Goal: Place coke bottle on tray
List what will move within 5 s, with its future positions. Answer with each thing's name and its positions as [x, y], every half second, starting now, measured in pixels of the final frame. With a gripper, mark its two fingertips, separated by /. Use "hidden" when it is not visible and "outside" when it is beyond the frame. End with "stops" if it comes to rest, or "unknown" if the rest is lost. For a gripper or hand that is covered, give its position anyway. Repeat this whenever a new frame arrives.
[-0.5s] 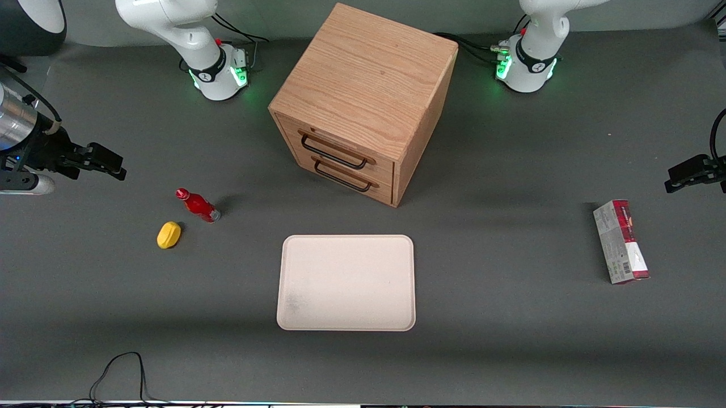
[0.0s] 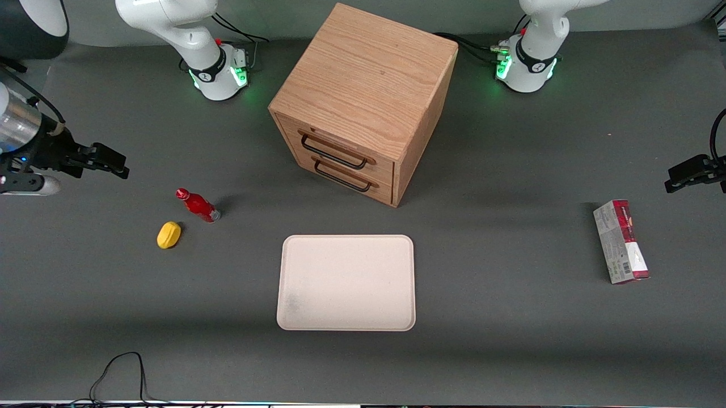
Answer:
red coke bottle: [198, 205] [198, 205] [198, 205] [193, 206] [179, 207] [166, 208] [161, 209] [223, 248] [266, 281] [284, 299] [290, 306]
gripper: [84, 174]/[126, 175] [139, 197]/[174, 197] [173, 198]/[203, 198] [177, 197]/[202, 197] [184, 199]/[195, 199] [161, 203]/[173, 203] [126, 190]/[142, 191] [201, 240]/[217, 240] [255, 276]/[270, 274] [275, 295]/[288, 294] [274, 301]/[300, 299]

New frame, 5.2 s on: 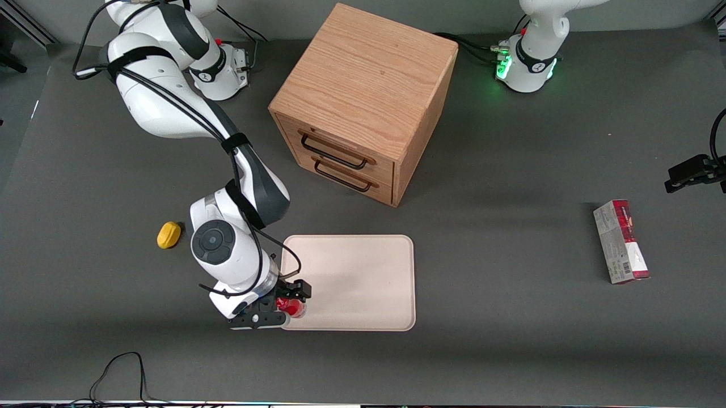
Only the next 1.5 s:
gripper: [269, 302]/[303, 300] [224, 289]/[263, 287] [136, 248]/[177, 244] [90, 184]/[131, 182]

